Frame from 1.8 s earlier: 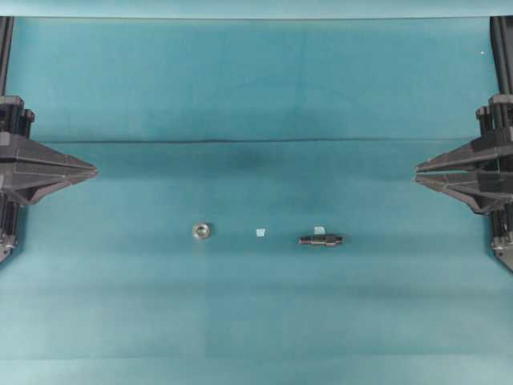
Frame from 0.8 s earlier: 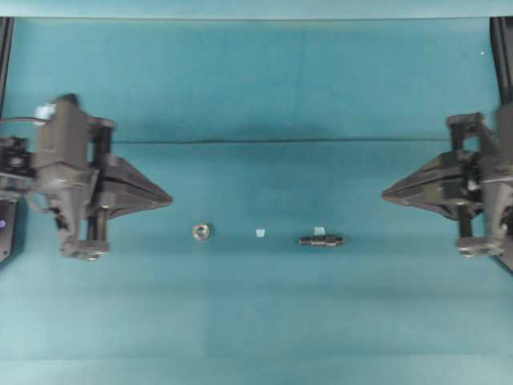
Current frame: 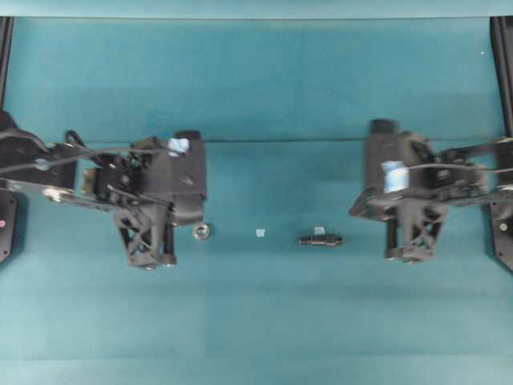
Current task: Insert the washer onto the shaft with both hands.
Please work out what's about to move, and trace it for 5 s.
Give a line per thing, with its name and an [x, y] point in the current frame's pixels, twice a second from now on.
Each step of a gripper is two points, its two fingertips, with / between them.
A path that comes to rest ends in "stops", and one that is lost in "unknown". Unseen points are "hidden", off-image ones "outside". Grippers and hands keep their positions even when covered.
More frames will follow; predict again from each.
robot's left gripper: [204, 222]/[204, 223] [210, 229]/[210, 229] [209, 230]/[209, 231] [203, 207]/[203, 257] [204, 212]/[204, 261] [206, 214]/[205, 263] [208, 216]/[206, 264] [207, 214]/[206, 262] [207, 215]/[206, 262] [207, 215]/[206, 262] [207, 224]/[206, 253]
robot's right gripper: [354, 211]/[354, 211] [342, 224]/[342, 224] [341, 229]/[341, 228] [338, 252]/[334, 209] [332, 258]/[327, 207] [328, 264]/[323, 214] [330, 265]/[327, 217] [331, 266]/[328, 218] [331, 266]/[328, 219] [331, 265]/[328, 218] [331, 249]/[330, 227]

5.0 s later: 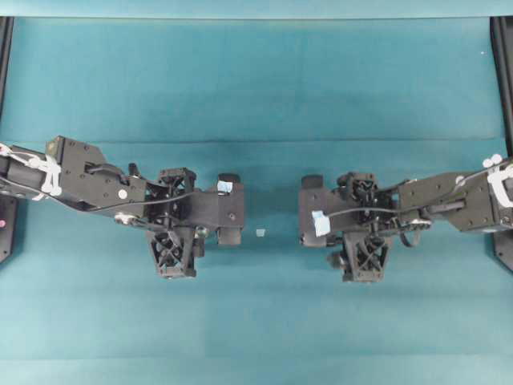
silver metal washer: [201, 231] hidden hidden hidden hidden [217, 229] [228, 228] [239, 222] [248, 218] [255, 218] [259, 220]
dark metal shaft: [321, 240] [321, 238] [321, 237] [321, 237] [317, 236] [314, 233] [309, 230] [305, 229] [301, 229] [298, 229] [294, 229]
robot's left gripper: [207, 224]/[206, 253] [207, 229]/[207, 248] [210, 229]/[210, 248] [210, 230]/[210, 248] [207, 226]/[207, 245] [219, 223]/[218, 243] [231, 219]/[231, 240] [242, 214]/[242, 235] [249, 209]/[249, 229] [255, 210]/[255, 231] [261, 212]/[261, 233]
robot's right gripper: [331, 250]/[330, 227] [332, 238]/[332, 233] [332, 239]/[332, 235] [332, 239]/[331, 234] [325, 236]/[325, 231] [322, 234]/[322, 230] [315, 231]/[315, 226] [310, 230]/[310, 225] [307, 229]/[307, 224] [304, 229]/[304, 224] [300, 230]/[300, 225]

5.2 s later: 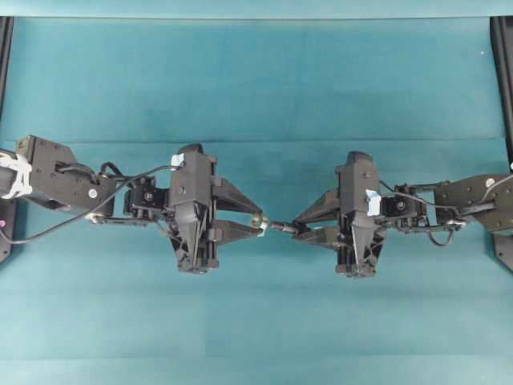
silver metal washer: [259, 221] [265, 223] [271, 225] [279, 225] [282, 229] stops
robot's left gripper: [261, 214]/[261, 235] [269, 216]/[269, 236] [272, 218]/[272, 238] [281, 220]/[281, 240] [282, 224]/[282, 244] [290, 225]/[290, 245] [289, 225]/[290, 245] [289, 205]/[291, 256] [287, 204]/[289, 255] [249, 205]/[249, 256] [233, 203]/[233, 254]

